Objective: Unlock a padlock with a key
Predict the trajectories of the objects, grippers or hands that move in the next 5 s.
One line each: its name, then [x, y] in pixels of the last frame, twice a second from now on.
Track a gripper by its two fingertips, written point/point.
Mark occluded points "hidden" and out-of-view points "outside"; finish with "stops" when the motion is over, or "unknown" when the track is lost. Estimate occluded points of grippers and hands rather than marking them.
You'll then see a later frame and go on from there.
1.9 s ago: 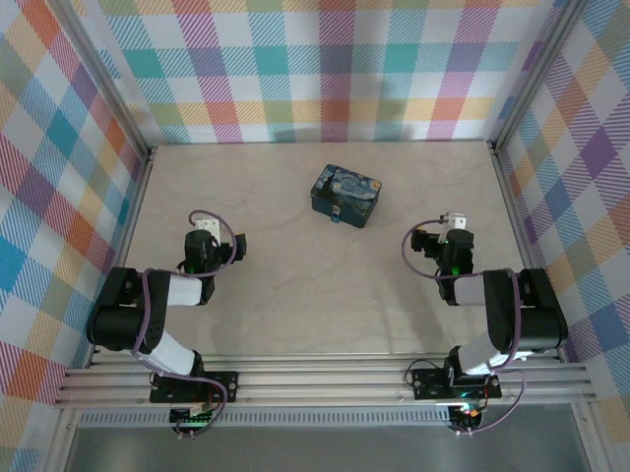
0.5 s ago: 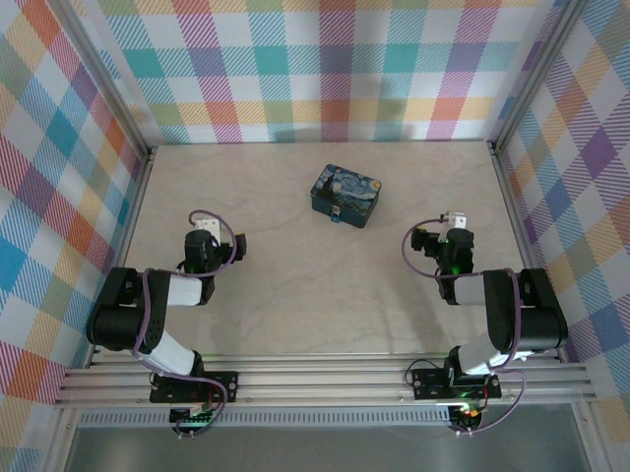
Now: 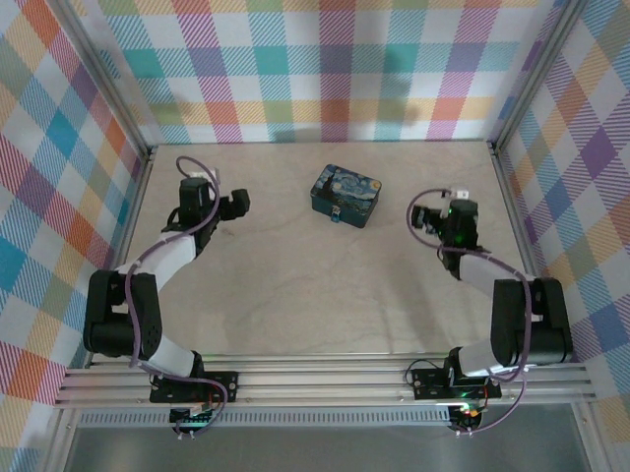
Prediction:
blue painted tin box: [345, 196] [345, 196] [347, 196] [349, 196] [350, 199] [348, 215] [347, 231] [346, 232] [337, 224] [302, 215] [285, 212]
small blue padlock: [335, 217] [335, 217] [336, 217] [337, 217] [339, 221] [343, 240] [347, 258] [346, 259] [338, 250] [304, 240] [287, 237]
robot's left gripper: [213, 197]/[243, 194] [306, 189]/[324, 189] [312, 220]/[327, 220] [290, 227]/[308, 227] [292, 227]/[309, 227] [275, 243]/[297, 242] [268, 239]/[290, 237] [301, 239]/[318, 235] [309, 229]/[319, 225] [266, 217]/[274, 212] [247, 220]/[263, 213]
robot's right gripper: [424, 207]/[458, 210] [393, 186]/[414, 195] [364, 202]/[380, 210] [353, 218]/[372, 225] [341, 154]/[363, 156] [316, 194]/[332, 192] [329, 236]/[346, 231] [369, 222]/[391, 224] [356, 219]/[370, 221] [310, 205]/[325, 206] [293, 197]/[316, 196]

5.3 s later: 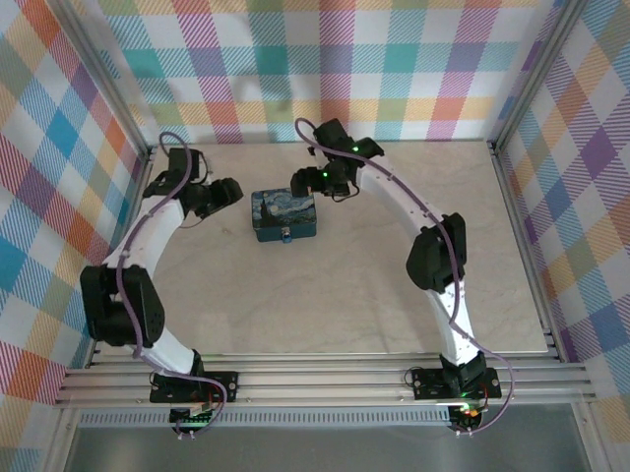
robot's left gripper: [219, 203]/[238, 195] [217, 242]/[232, 233] [218, 231]/[229, 225] [222, 232]/[222, 232] [238, 218]/[238, 218] [297, 235]/[297, 235] [299, 239]/[299, 239] [296, 246]/[296, 246] [293, 249]/[293, 249] stops
robot's right gripper: [299, 192]/[326, 189] [343, 213]/[377, 210] [355, 227]/[387, 226] [352, 226]/[379, 228] [341, 238]/[358, 241] [323, 253]/[339, 241] [309, 261]/[319, 244] [297, 264]/[302, 249] [299, 262]/[304, 248] [303, 264]/[309, 248] [293, 261]/[299, 247]

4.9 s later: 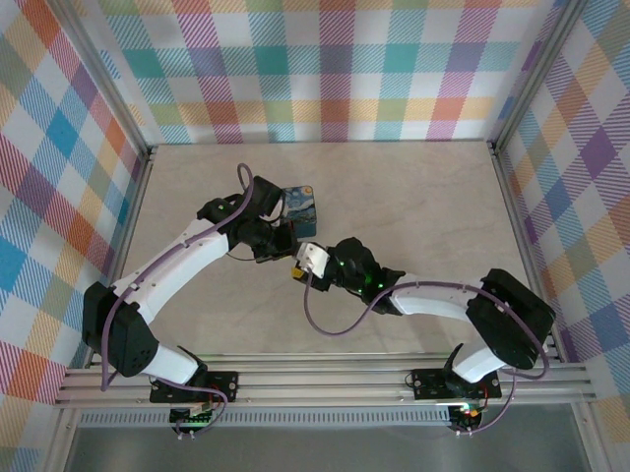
robot's left gripper: [295, 252]/[295, 252] [293, 249]/[293, 249] [278, 239]/[291, 236] [302, 236]/[309, 236] [308, 237]/[309, 238] [302, 241]/[302, 241] [303, 238]/[303, 238] [307, 243]/[308, 243] [305, 240]/[310, 243] [281, 233]/[290, 230] [300, 242]/[306, 234]
robot's right gripper: [295, 265]/[301, 249] [298, 249]/[298, 249] [301, 254]/[301, 253] [303, 250]/[304, 249] [302, 248]/[303, 247] [304, 256]/[313, 241] [314, 258]/[320, 247] [304, 259]/[307, 250] [304, 251]/[304, 251] [314, 242]/[314, 241] [313, 237]/[313, 237]

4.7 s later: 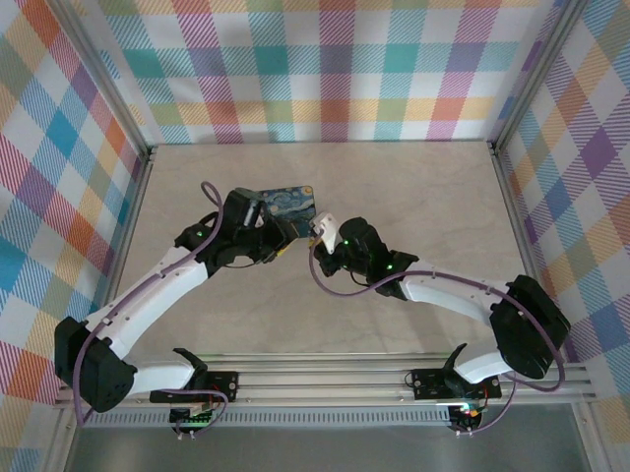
small silver keys on ring: hidden hidden hidden hidden hidden hidden hidden [312, 243] [314, 250] [317, 257] [315, 257]
robot's left gripper: [288, 243]/[296, 237] [305, 249]/[311, 240] [302, 247]/[308, 238] [291, 245]/[298, 234] [297, 244]/[303, 235] [302, 241]/[302, 241] [300, 221]/[300, 221] [305, 226]/[305, 227] [308, 244]/[309, 244] stops
robot's right gripper: [314, 240]/[315, 240] [312, 238]/[312, 238] [311, 238]/[311, 238] [309, 241]/[309, 240] [307, 242]/[307, 242] [306, 244]/[306, 243] [303, 257]/[312, 237] [324, 230]/[330, 216] [321, 241]/[322, 231] [319, 252]/[319, 244] [318, 254]/[318, 254]

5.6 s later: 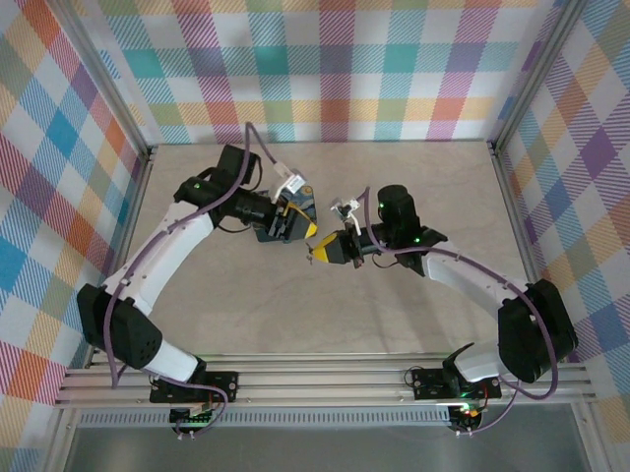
small silver keys on ring: [310, 254] [308, 235] [308, 225] [310, 223] [311, 225] [310, 235] [310, 244] [309, 250] [308, 246] [307, 228] [303, 232]
robot's left gripper: [308, 220]/[314, 230] [289, 217]/[297, 219] [305, 212]/[309, 211] [310, 215]/[314, 214] [314, 213]/[314, 213] [312, 220]/[312, 220] [307, 240]/[307, 240] [308, 244]/[308, 244] [308, 243]/[308, 244] [294, 234]/[300, 239] [297, 227]/[300, 231]
robot's right gripper: [315, 251]/[315, 251] [315, 226]/[315, 226] [313, 223]/[313, 223] [315, 217]/[315, 217] [316, 216]/[316, 216] [320, 221]/[327, 215] [319, 232]/[322, 223] [312, 238]/[314, 233] [310, 237]/[310, 237] [313, 217]/[313, 216] [307, 222]/[307, 222]

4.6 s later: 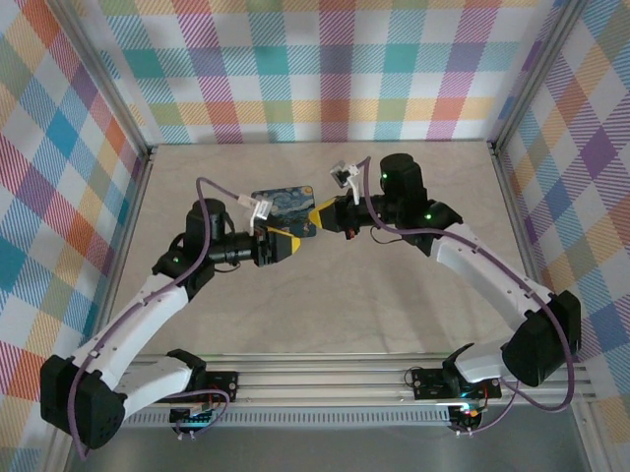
small silver keys on ring: [307, 223] [303, 232] [303, 233] [304, 234] [305, 234] [305, 234] [306, 234] [306, 235] [304, 237] [287, 237] [247, 235]
robot's left gripper: [293, 237]/[299, 242] [297, 225]/[300, 229] [295, 221]/[298, 225] [304, 224]/[306, 228] [306, 227]/[307, 230] [305, 229]/[306, 232] [305, 230]/[305, 231] [305, 230]/[306, 232] [300, 234]/[300, 234] [281, 235]/[281, 235] [243, 233]/[243, 233]
robot's right gripper: [311, 215]/[311, 215] [306, 221]/[306, 220] [307, 221]/[307, 221] [307, 222]/[307, 222] [307, 222]/[307, 222] [307, 221]/[307, 220] [308, 223]/[308, 223] [309, 223]/[309, 222] [307, 225]/[310, 219] [306, 210]/[316, 206] [300, 202]/[314, 200]

